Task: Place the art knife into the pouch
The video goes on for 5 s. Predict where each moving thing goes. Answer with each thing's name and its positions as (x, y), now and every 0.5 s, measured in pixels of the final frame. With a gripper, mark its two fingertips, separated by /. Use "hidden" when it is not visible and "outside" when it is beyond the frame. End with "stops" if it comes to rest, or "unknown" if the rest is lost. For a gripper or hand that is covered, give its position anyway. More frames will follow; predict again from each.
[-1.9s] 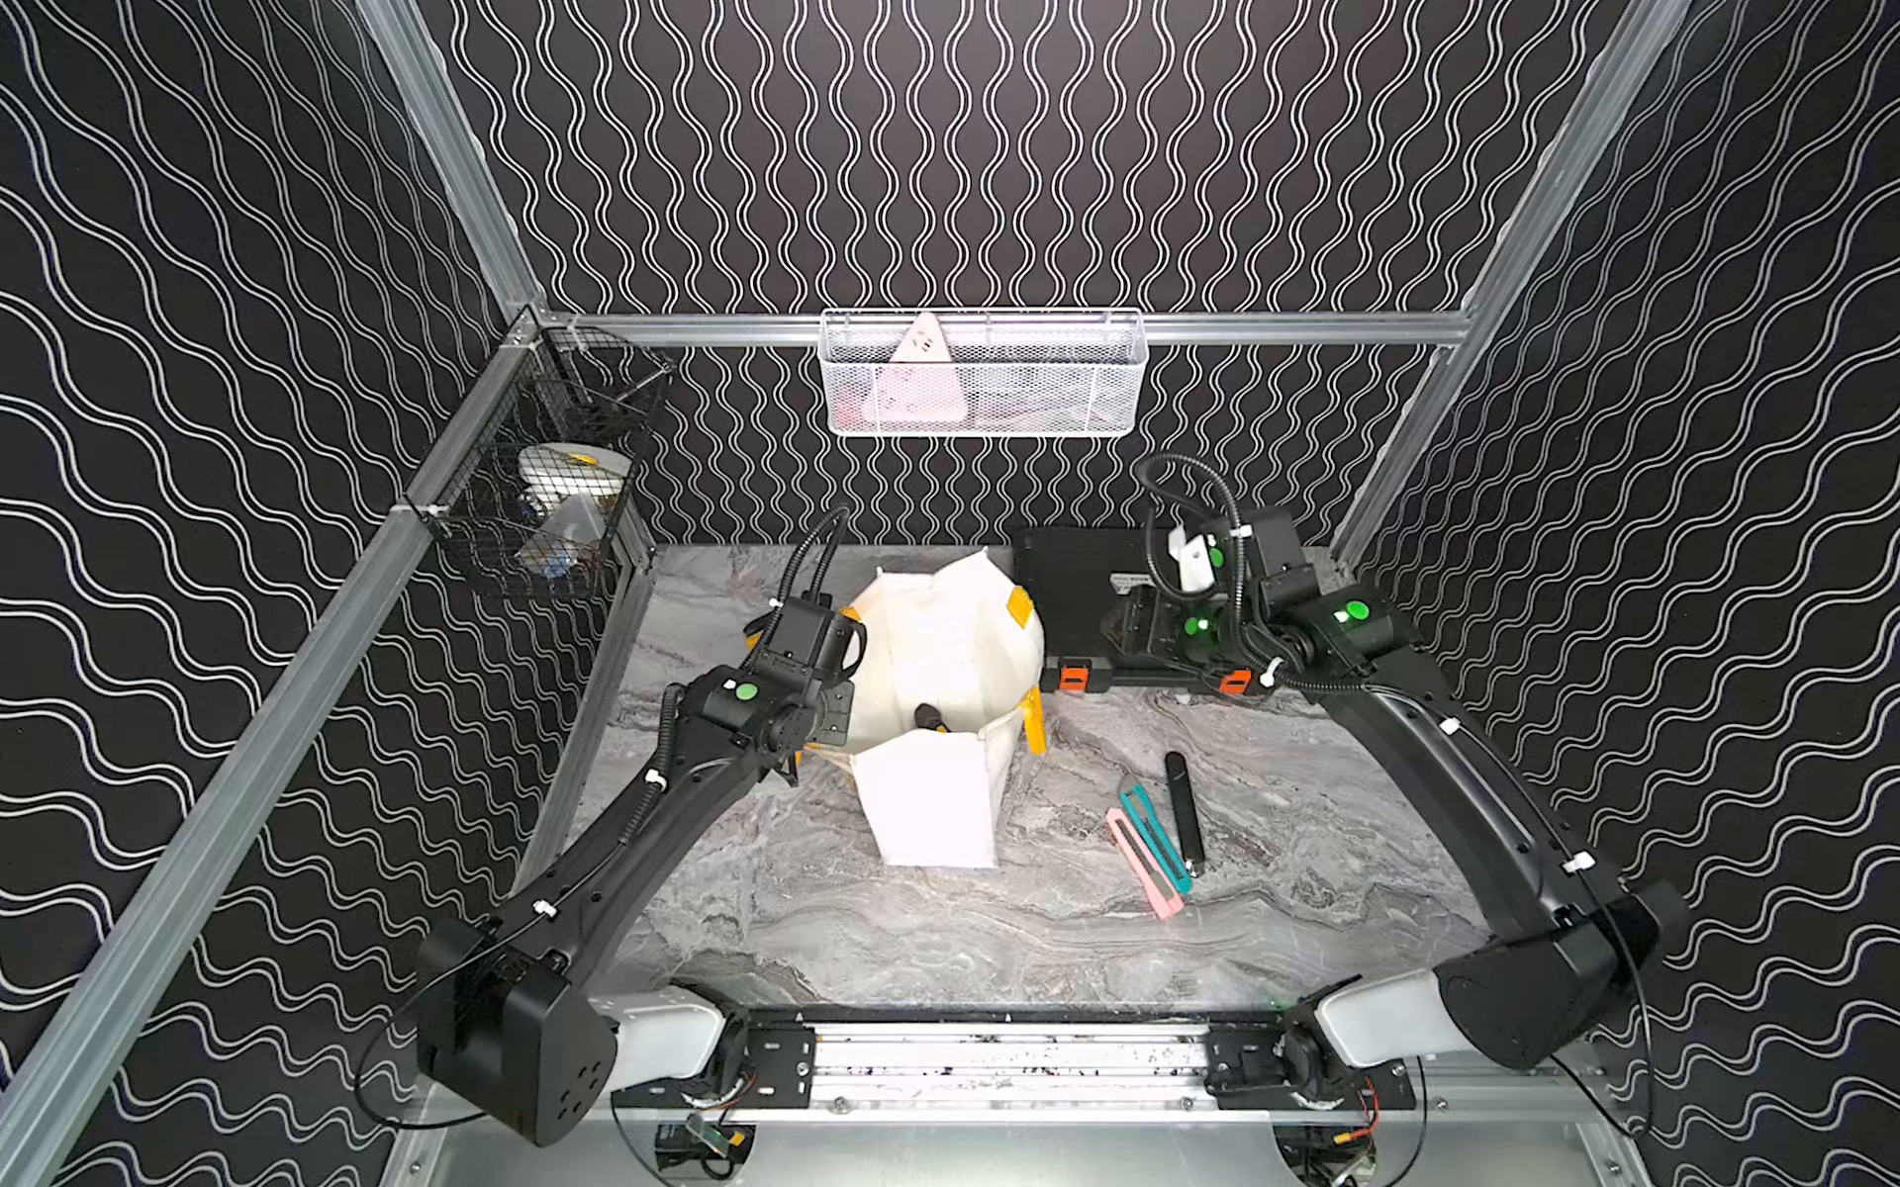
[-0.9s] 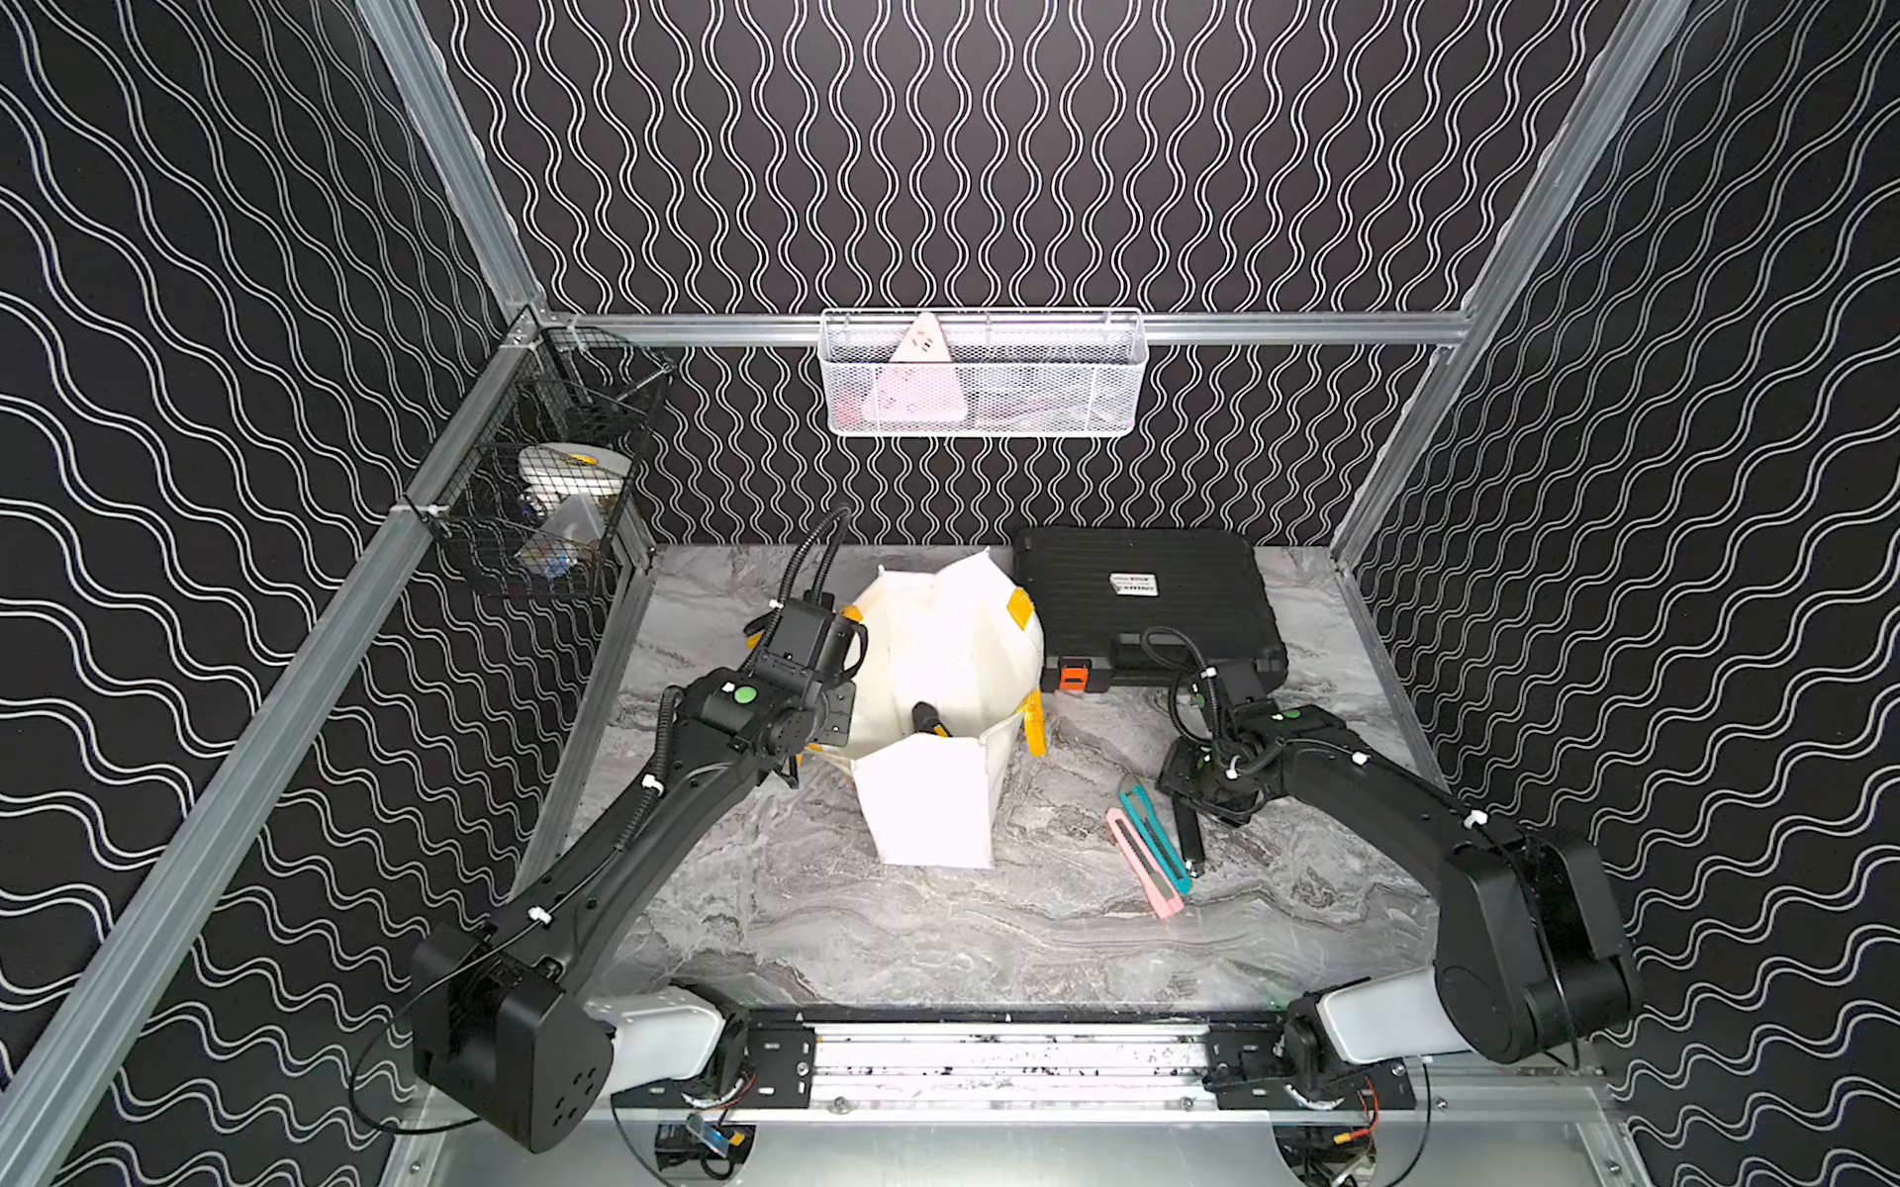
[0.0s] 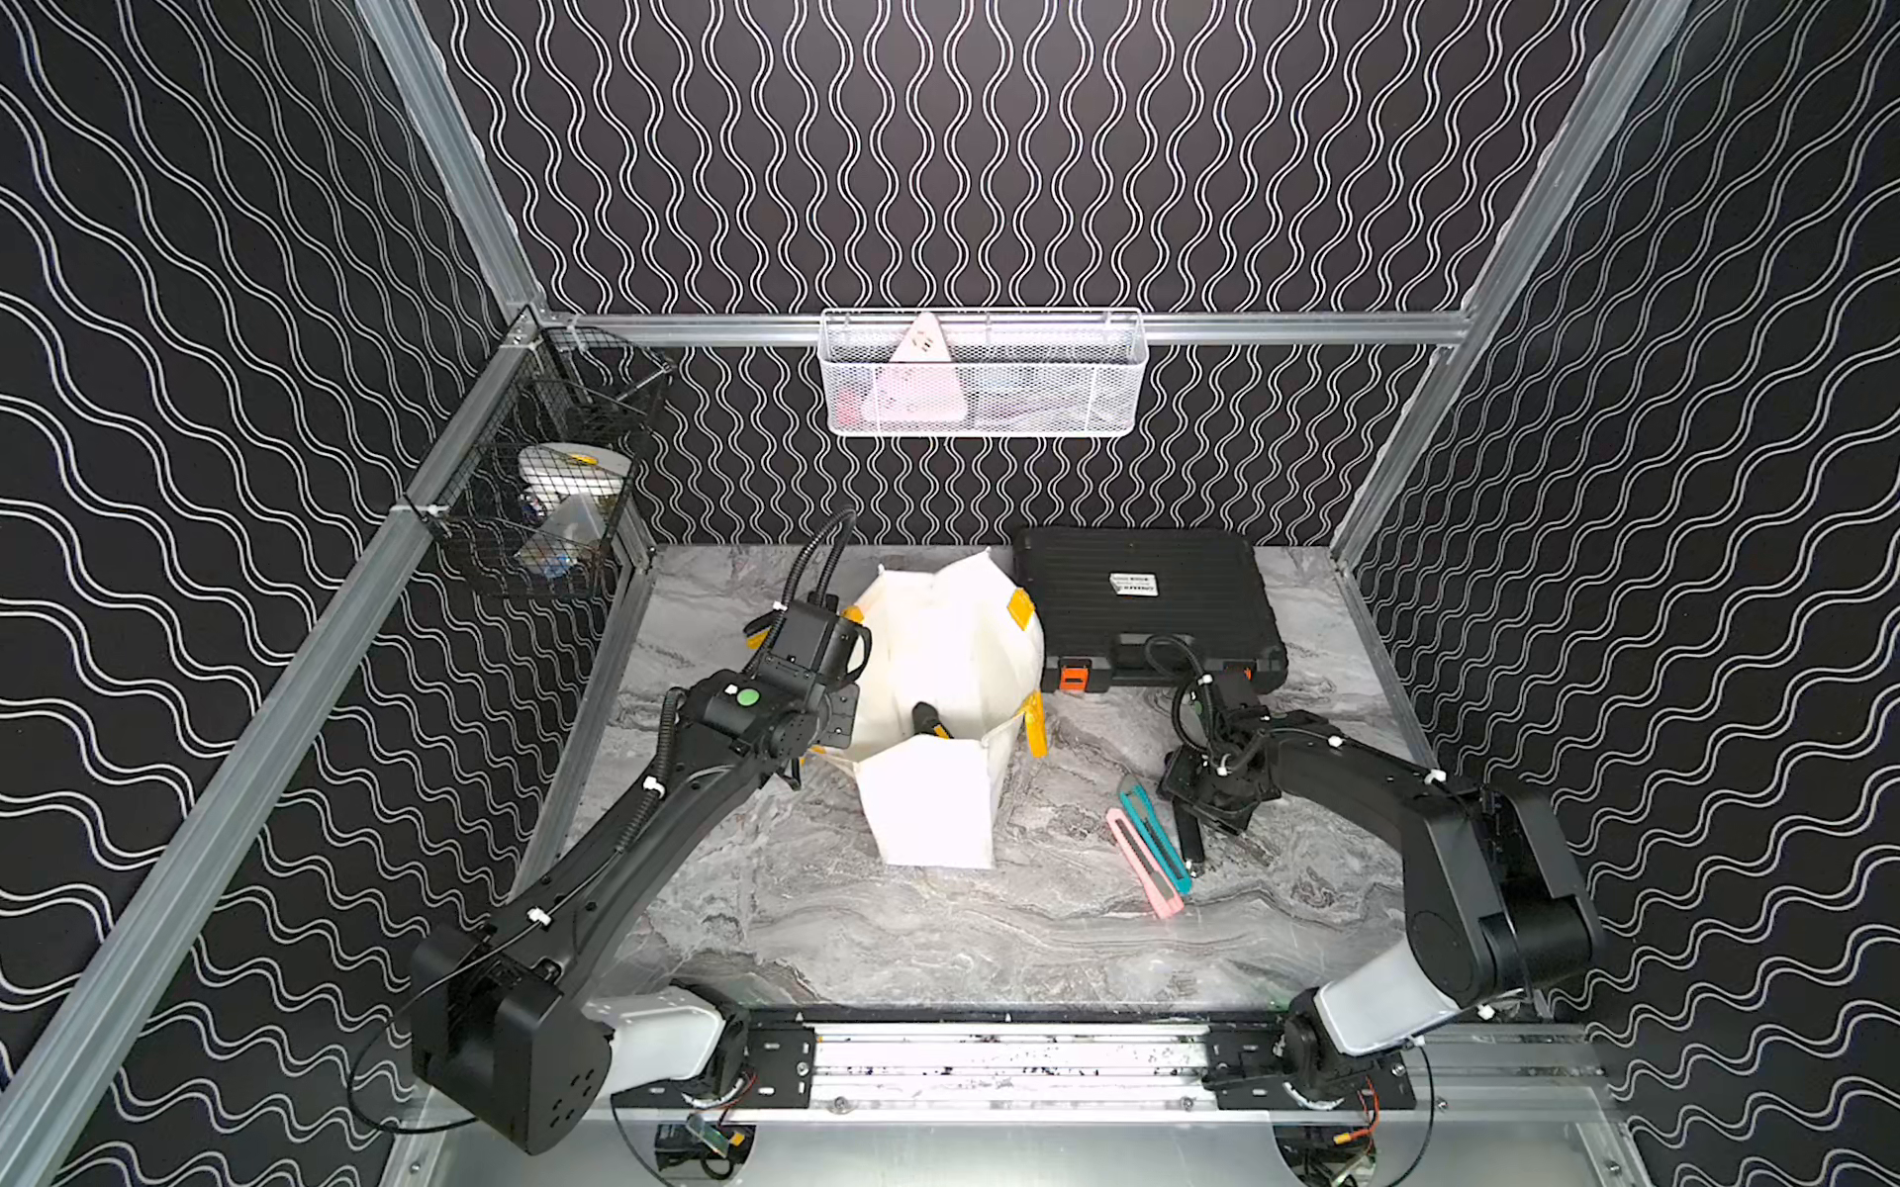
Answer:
black art knife: (1184, 810) (1184, 810) (1184, 810) (1184, 810) (1184, 813) (1162, 815) (1155, 817) (1147, 767) (1095, 670) (1014, 613) (960, 637)
teal art knife: (1158, 837) (1158, 837) (1158, 837) (1158, 837) (1155, 837) (1118, 837) stops
pink art knife: (1143, 861) (1143, 861) (1143, 861) (1143, 861) (1143, 861) (1072, 861) (1051, 861) stops
robot's right gripper: (1162, 802)/(1201, 825) (1144, 788)/(1204, 827) (1145, 783)/(1206, 827) (1167, 793)/(1216, 818) (1168, 802)/(1206, 820) (1160, 806)/(1179, 814) (1149, 816)/(1168, 824) (1150, 743)/(1171, 751) (1100, 642)/(1120, 648) (997, 574)/(1017, 578) (942, 616)/(962, 619)

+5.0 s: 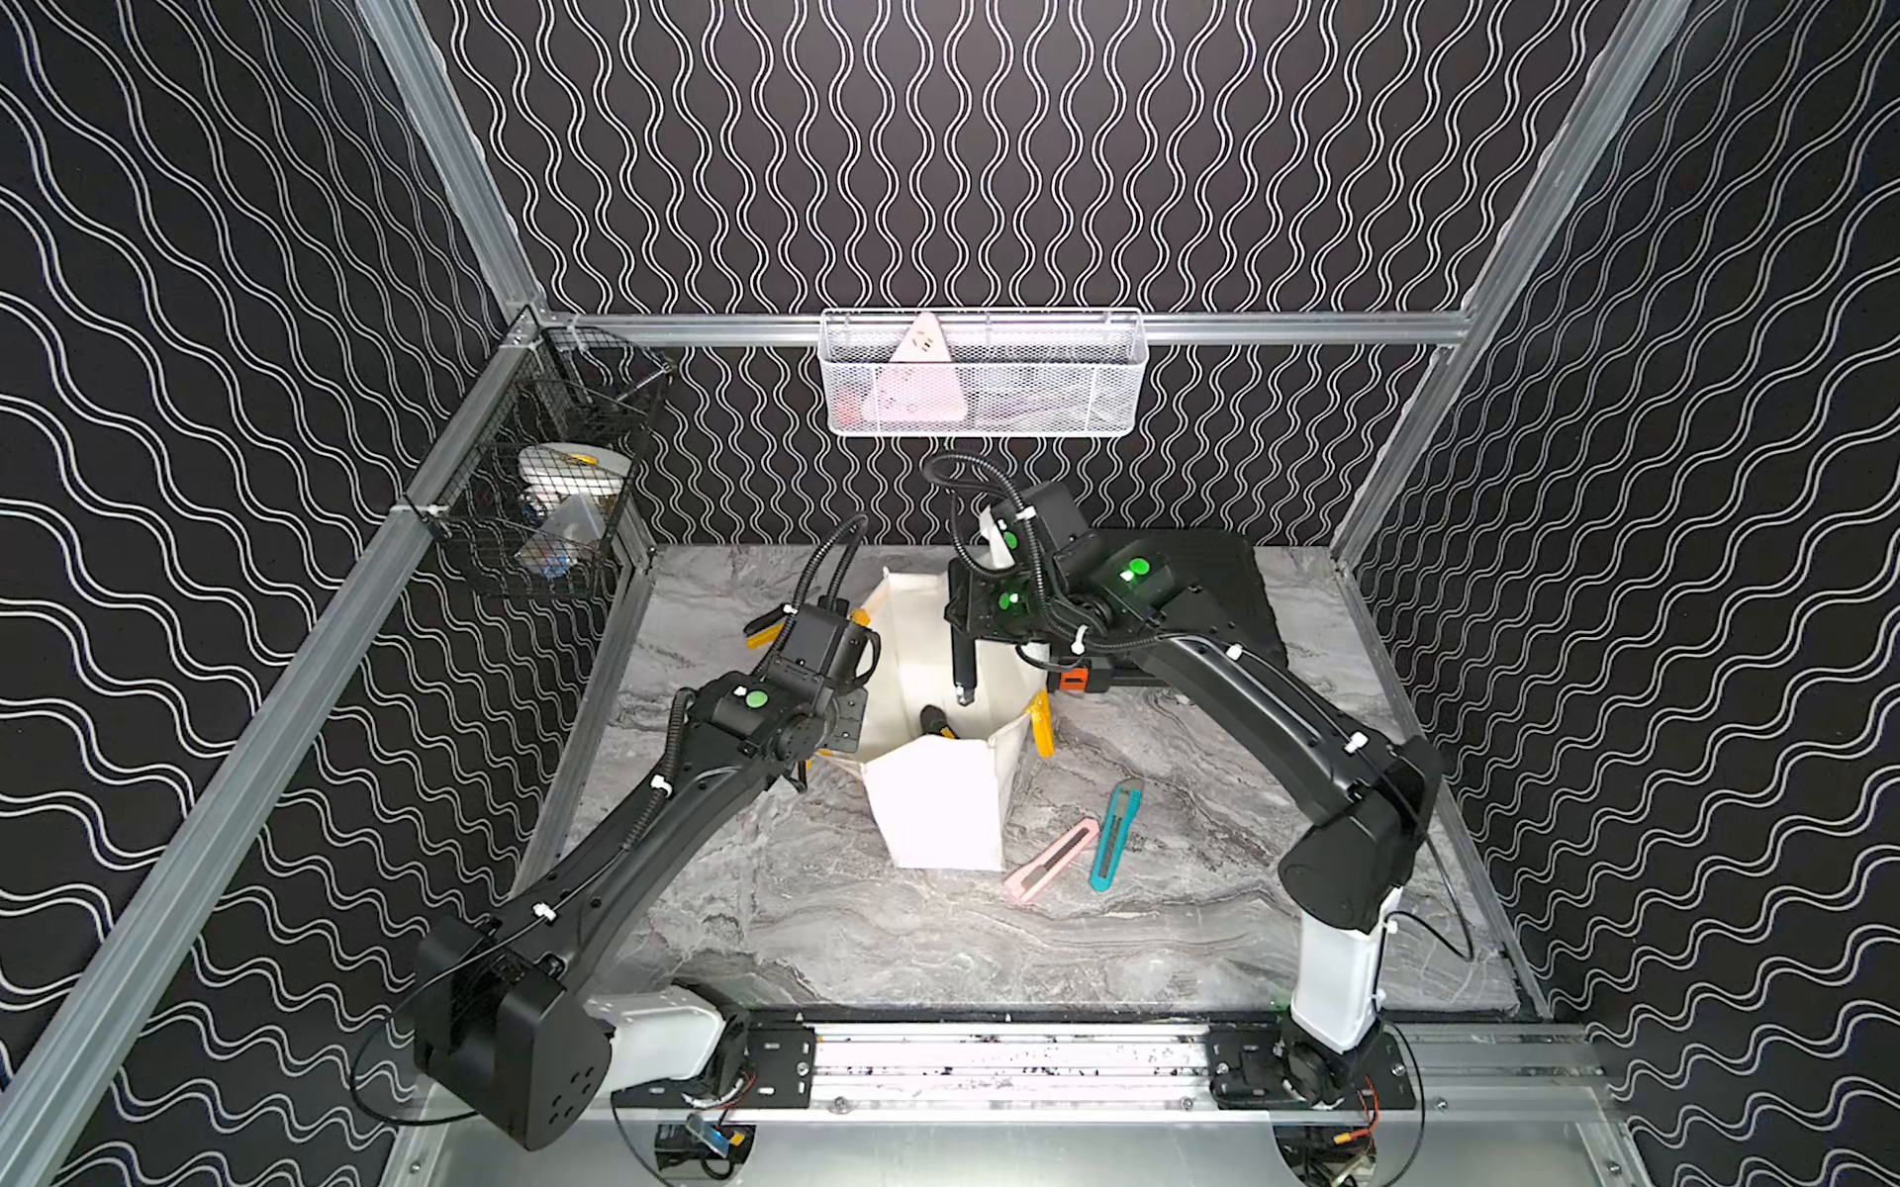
black art knife: (962, 632) (934, 699) hidden hidden hidden (959, 769) stops
robot's right gripper: (947, 614)/(967, 617) (917, 679)/(935, 681) (925, 734)/(943, 734) (957, 765)/(976, 764) (976, 795)/(995, 794) (965, 784)/(1003, 781) (922, 711)/(986, 705) (948, 642)/(1021, 635) (1063, 663)/(1148, 658) (1108, 775)/(1190, 781) (1106, 819)/(1159, 833)

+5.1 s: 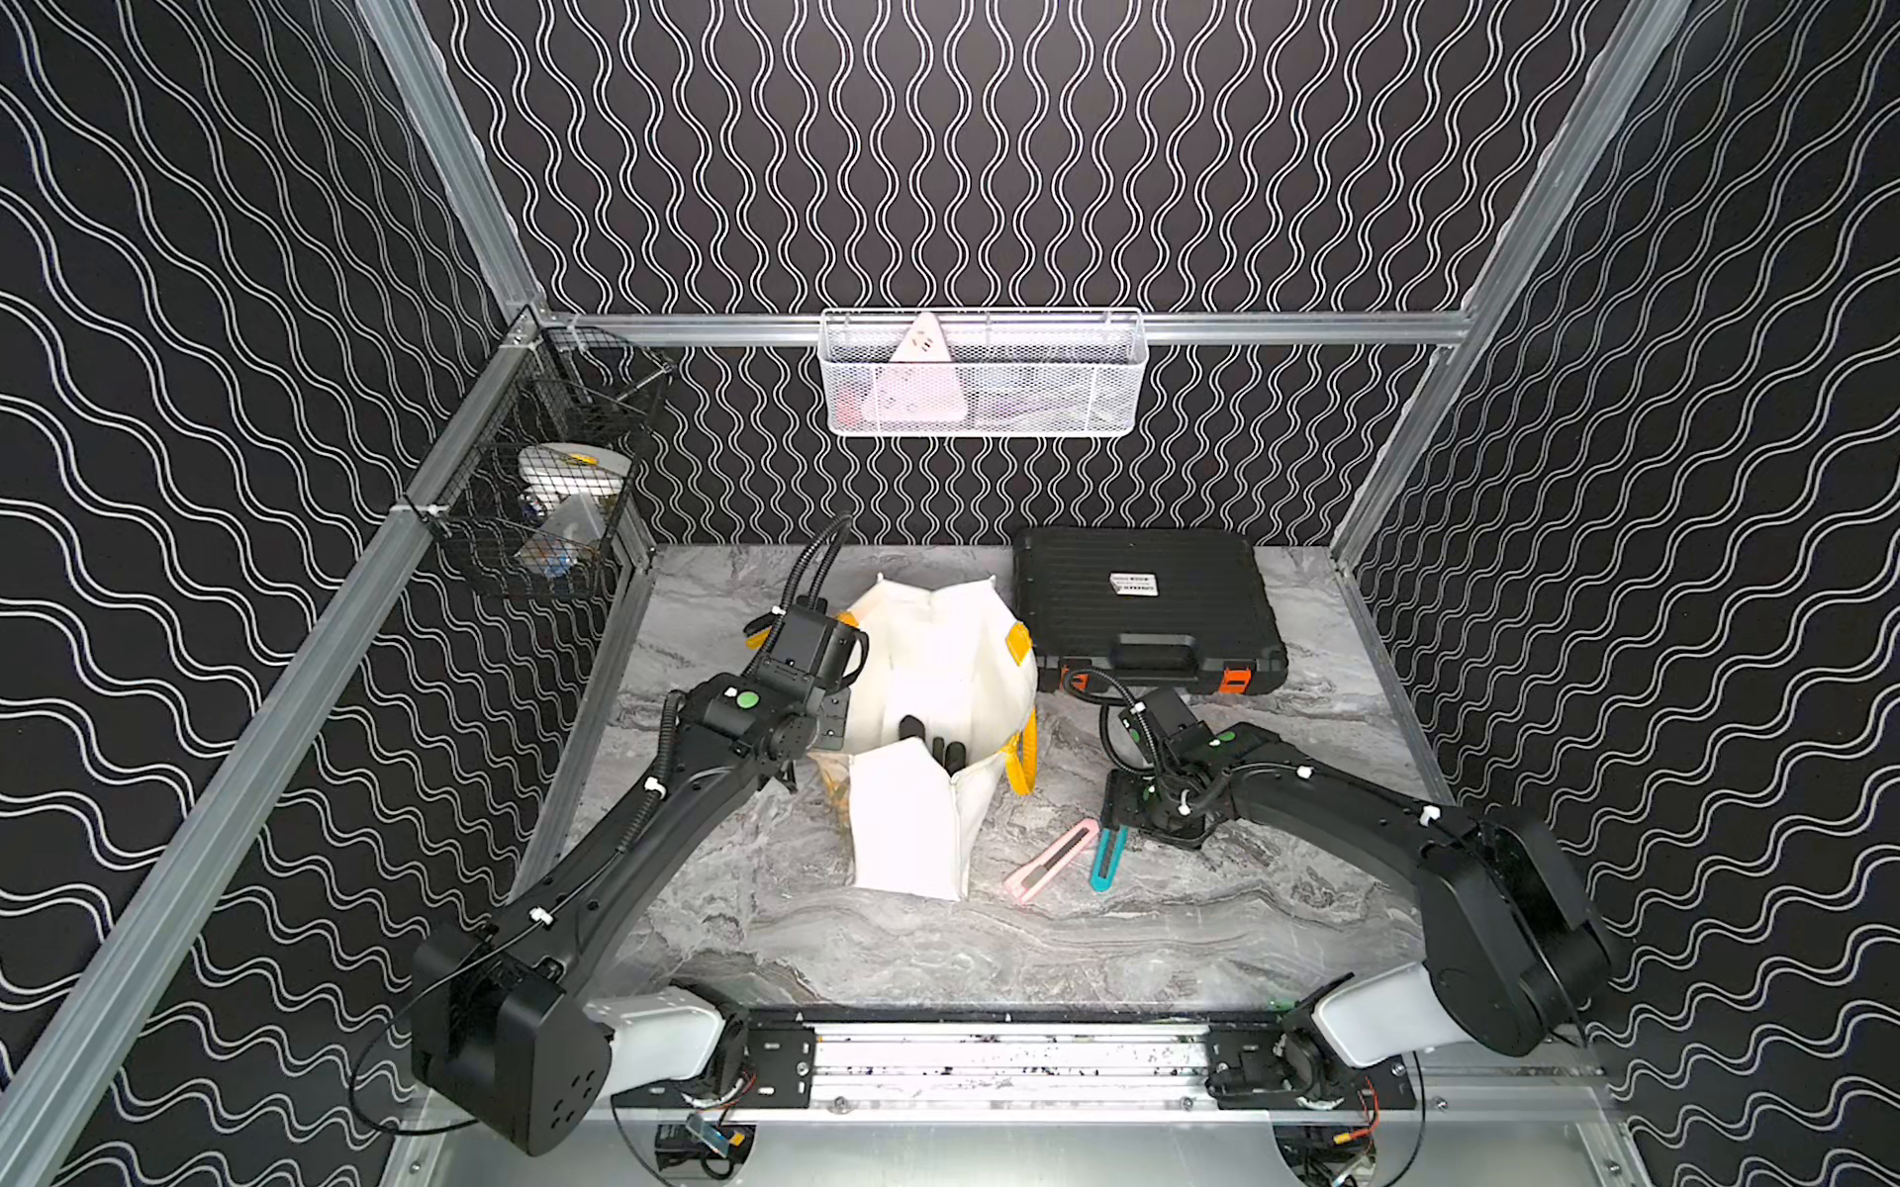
teal art knife: (1113, 837) (1113, 837) (1113, 837) (1128, 840) (1126, 811) (1112, 753) (1084, 662) (992, 647) (933, 703) hidden hidden
robot's right gripper: (1104, 818)/(1154, 832) (1105, 812)/(1149, 822) (1101, 820)/(1139, 827) (1113, 824)/(1138, 828) (1108, 805)/(1131, 809) (1111, 732)/(1134, 737) (1072, 629)/(1096, 634) (975, 604)/(1000, 606) (906, 683)/(928, 682) (900, 743)/(920, 742) (901, 760)/(921, 759)

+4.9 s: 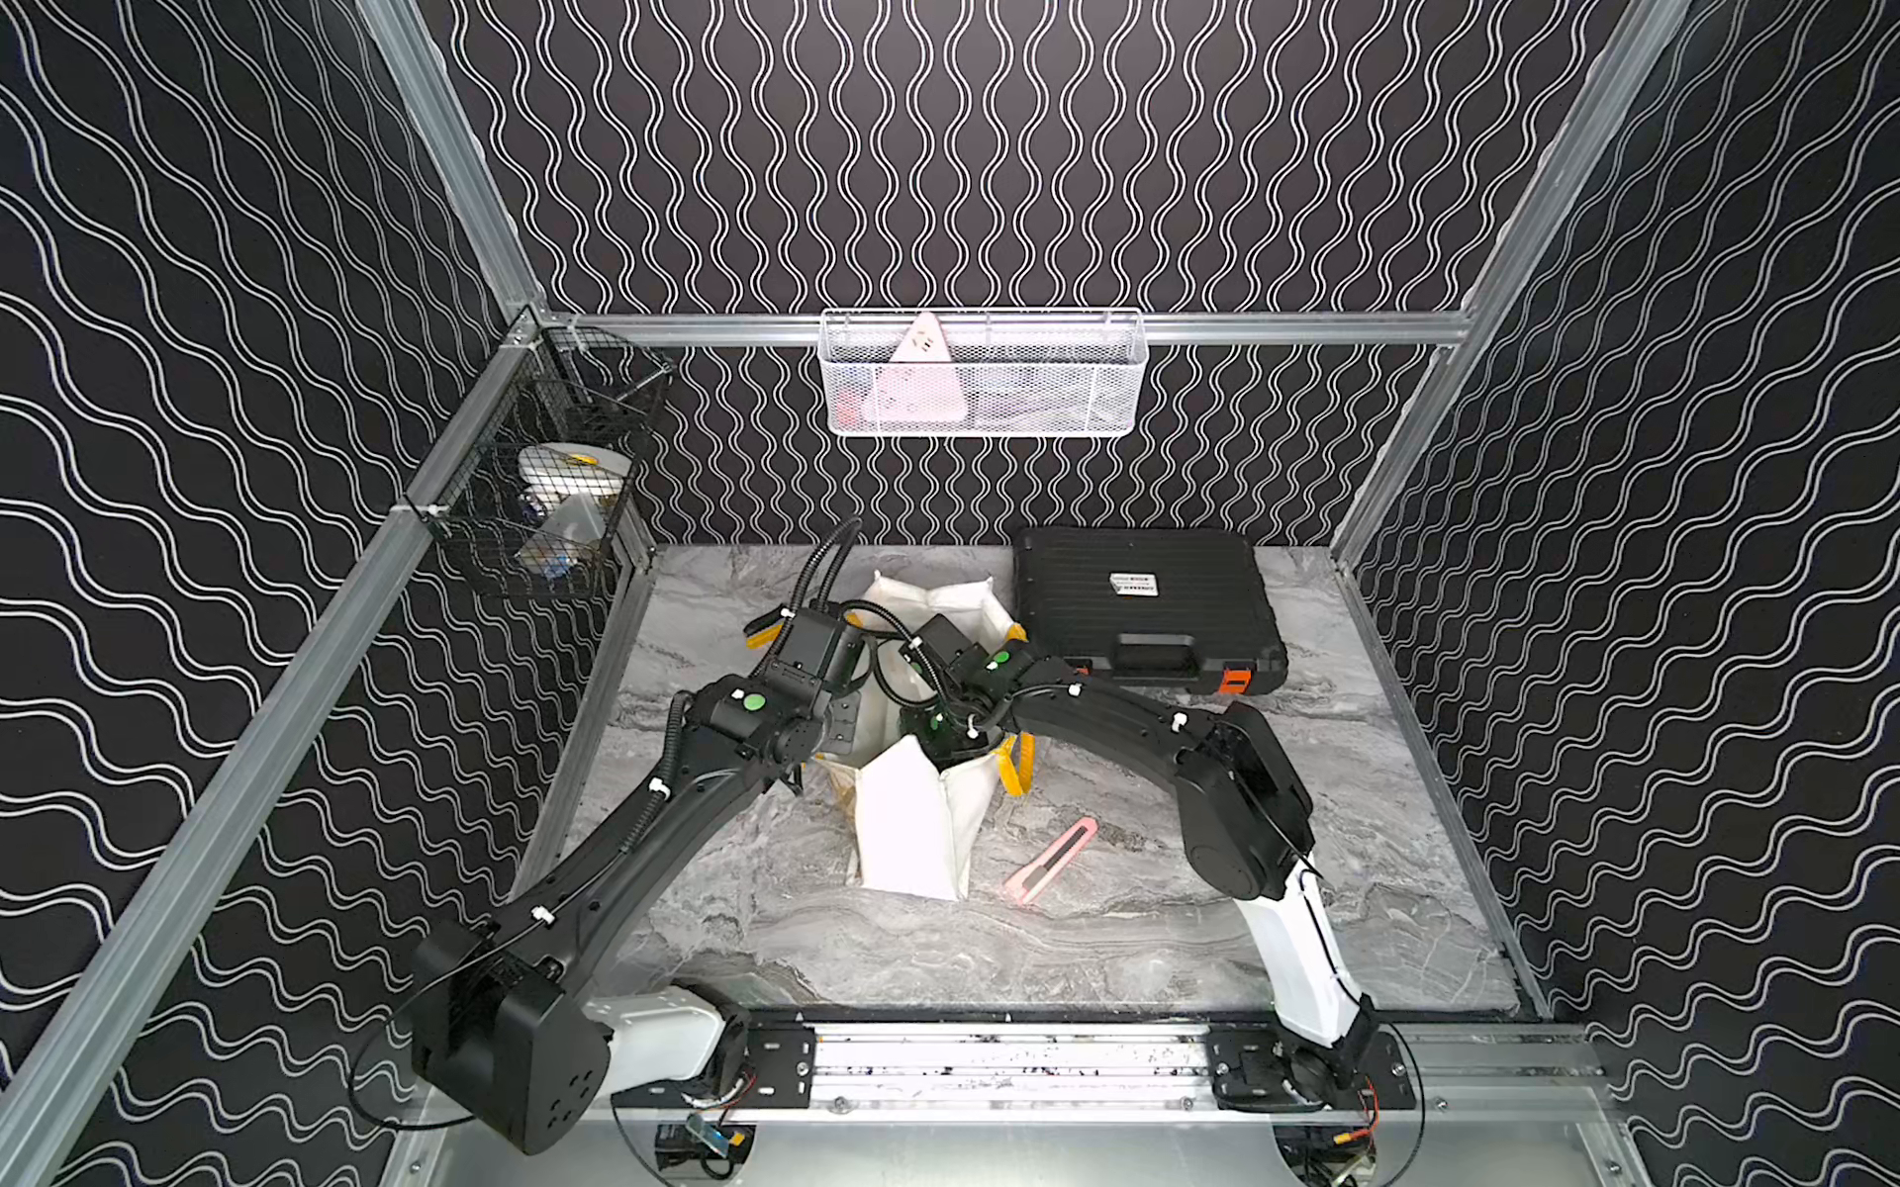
robot's left gripper: (813, 706)/(817, 707) (813, 706)/(817, 707) (813, 706)/(817, 707) (811, 706)/(815, 707) (797, 702)/(801, 703) (790, 704)/(794, 704) (791, 705)/(795, 705) (779, 701)/(783, 702) stops
robot's right gripper: (902, 758)/(922, 757) (901, 773)/(921, 772) (902, 781)/(922, 779) (904, 786)/(924, 784) (913, 787)/(932, 785) (939, 779)/(958, 777) (939, 776)/(960, 773) (914, 769)/(951, 762) (881, 681)/(933, 671) (993, 622)/(1058, 617) (1078, 759)/(1143, 765)

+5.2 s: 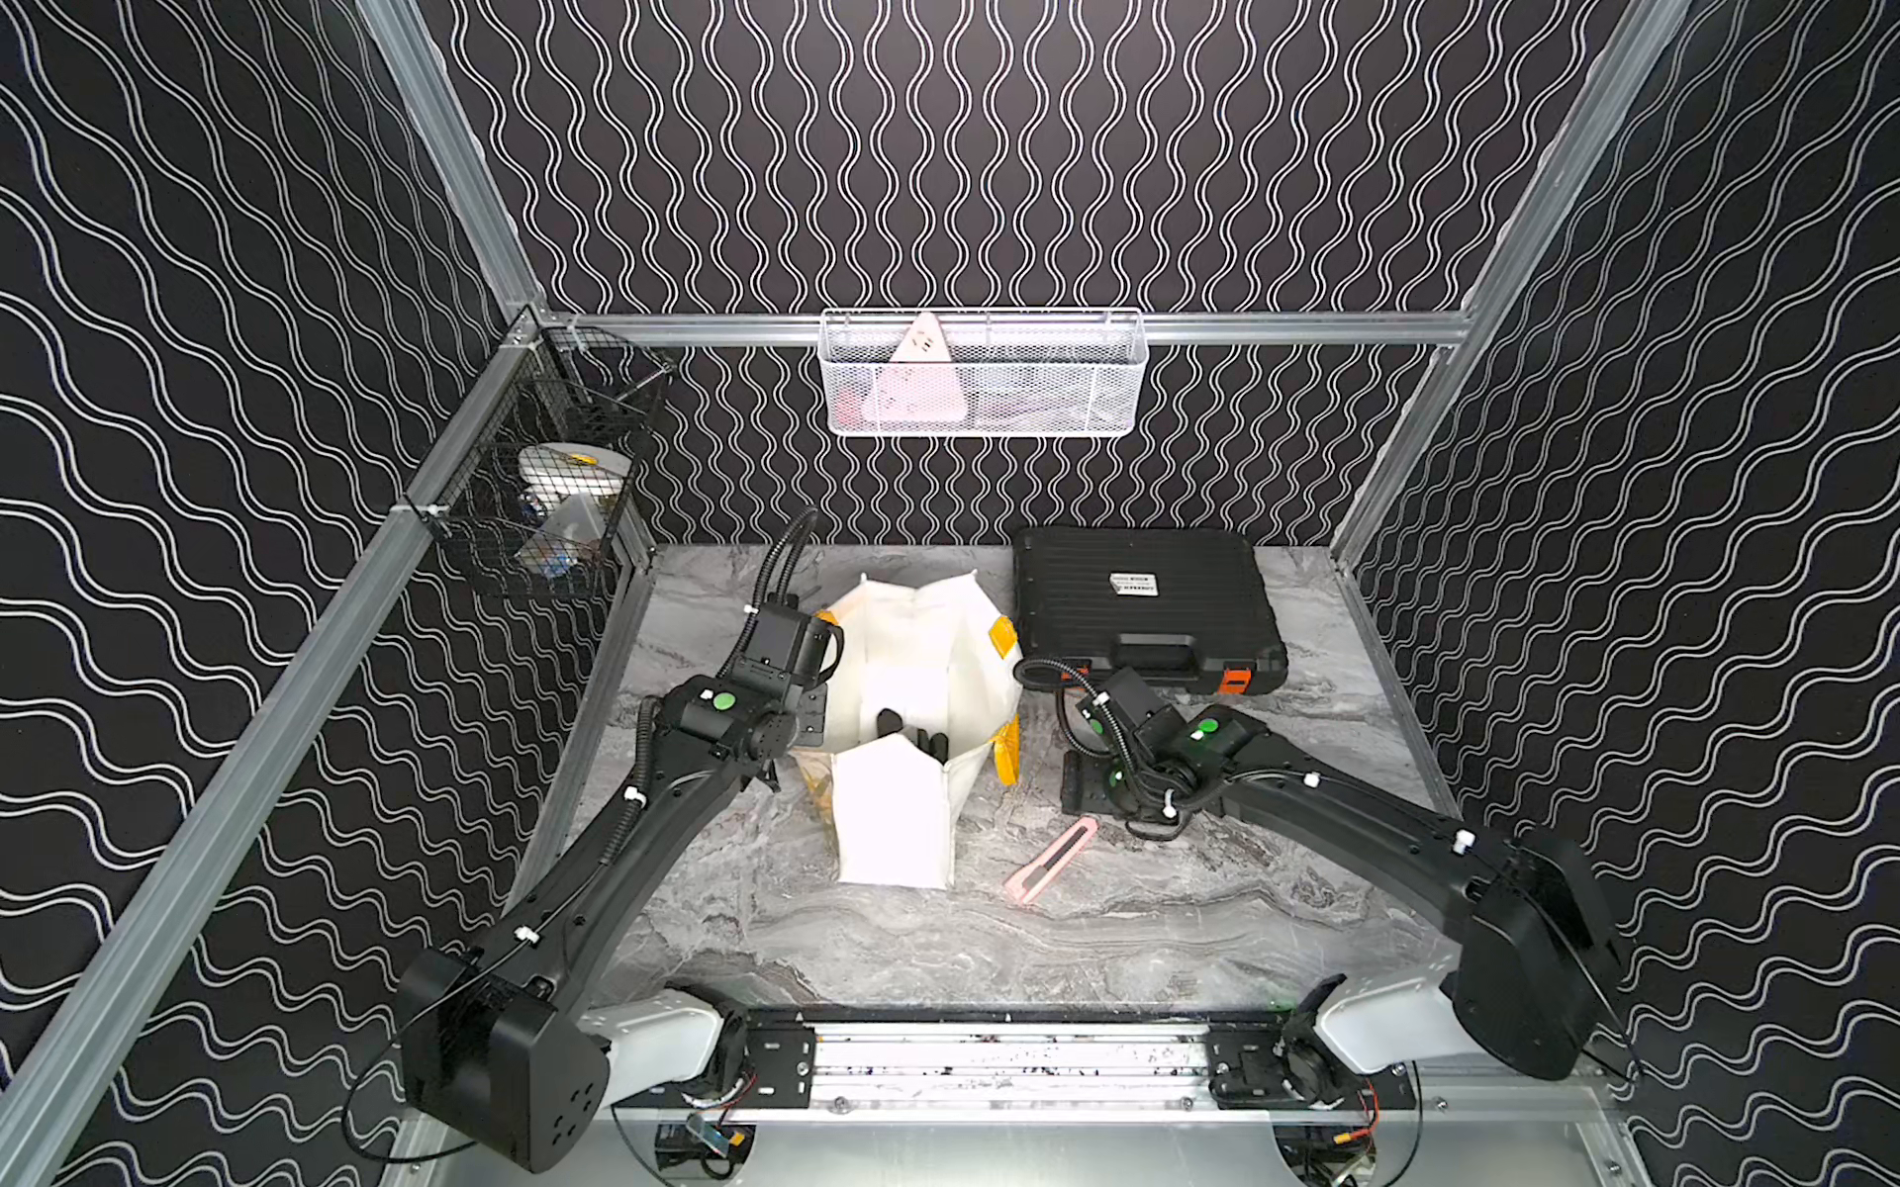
pink art knife: (1051, 861) (1051, 861) (1051, 861) (1050, 862) (1053, 864) (1068, 866) (1083, 849) (1089, 837) (1091, 837) (1099, 818) (1096, 754)
robot's right gripper: (1063, 796)/(1126, 803) (1036, 822)/(1095, 835) (1043, 831)/(1091, 843) (1042, 841)/(1080, 850) (1055, 846)/(1080, 849) (1061, 843)/(1083, 844) (1076, 826)/(1097, 829) (1080, 818)/(1107, 822) (1083, 821)/(1105, 823) (1090, 810)/(1111, 812) (1095, 740)/(1117, 743)

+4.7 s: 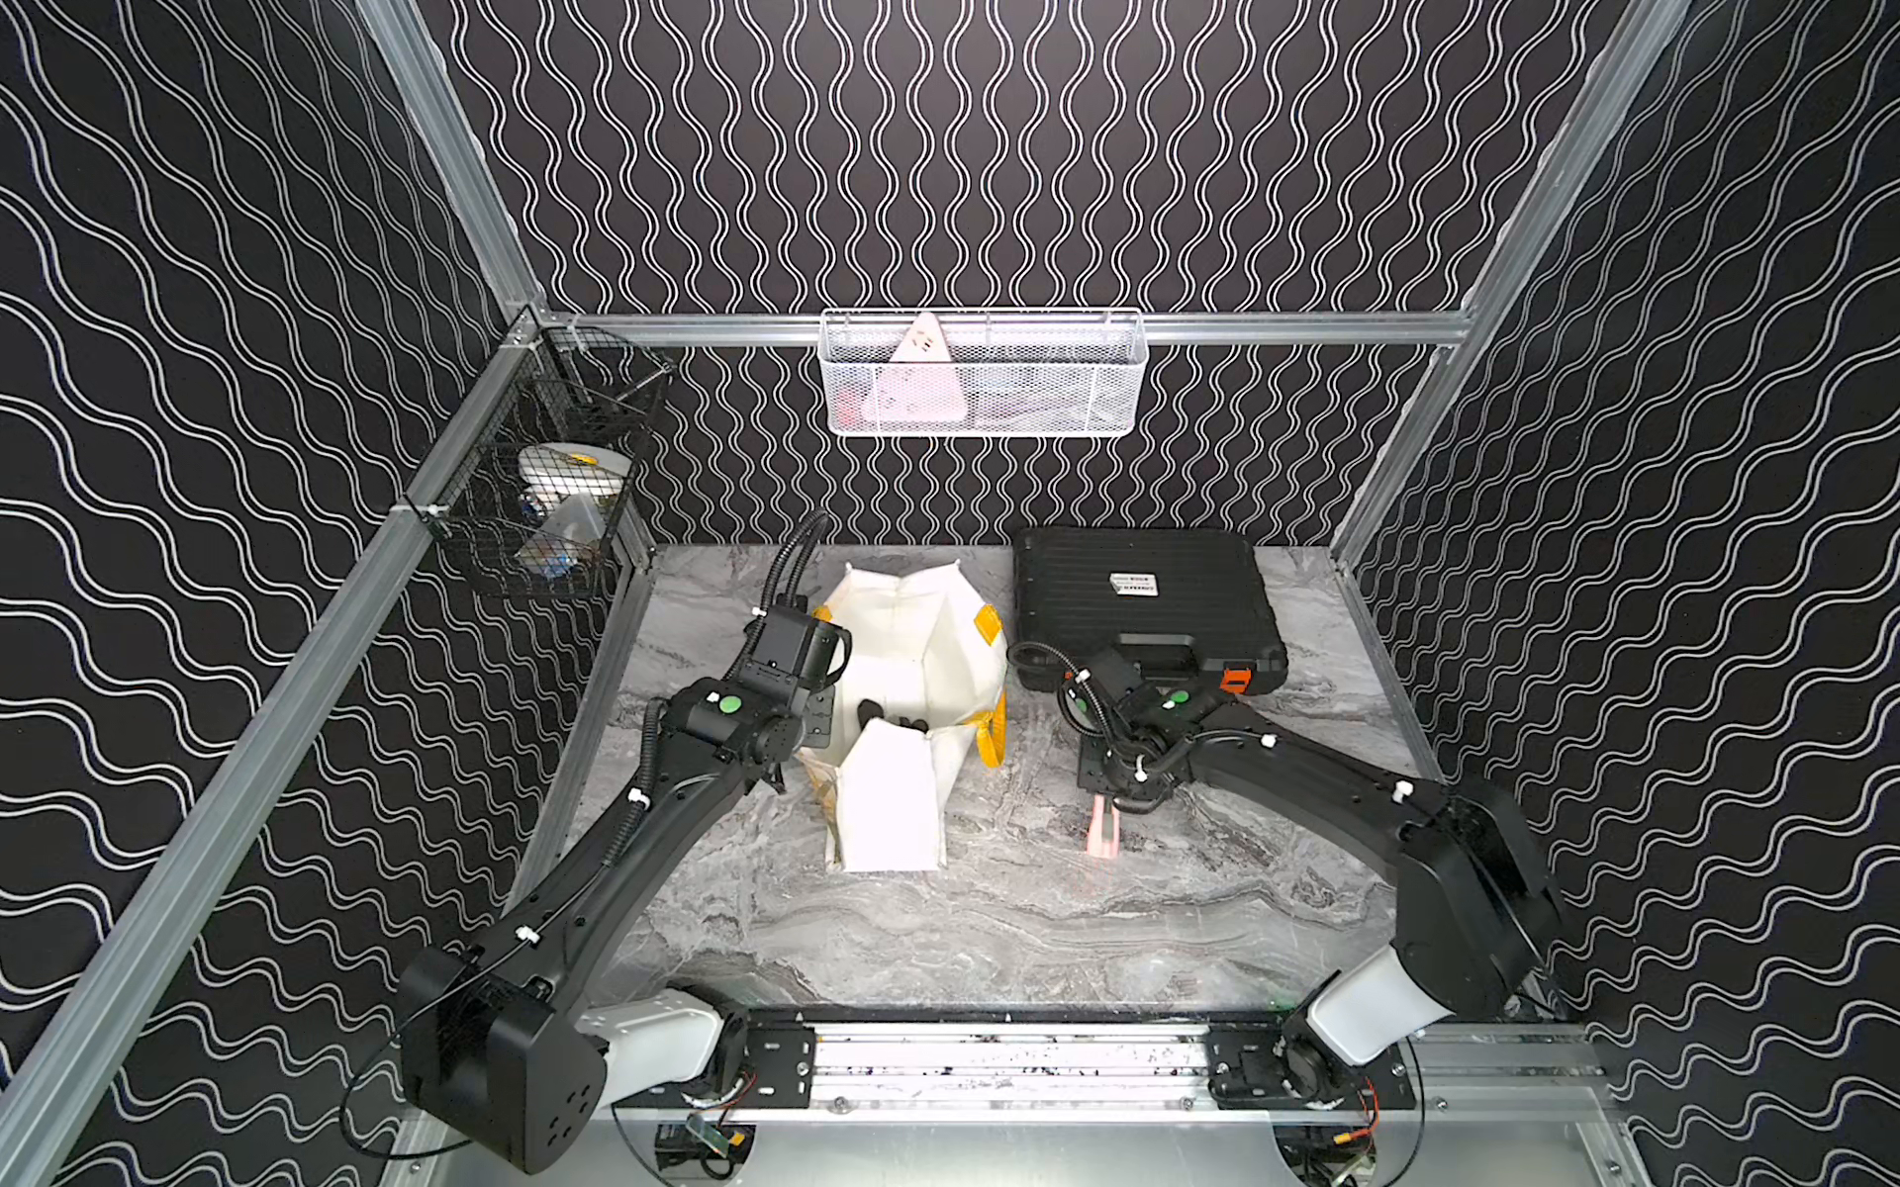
pink art knife: (1104, 801) (1089, 712) (994, 699) (899, 685) hidden hidden hidden hidden (941, 757) stops
robot's right gripper: (1096, 778)/(1117, 781) (1078, 682)/(1100, 686) (971, 590)/(993, 592) (880, 665)/(900, 665) (872, 724)/(890, 724) (894, 742)/(912, 739) (943, 743)/(962, 737) (927, 725)/(964, 716) (923, 670)/(967, 663) (1017, 633)/(1062, 634) (1007, 657)/(1042, 660)

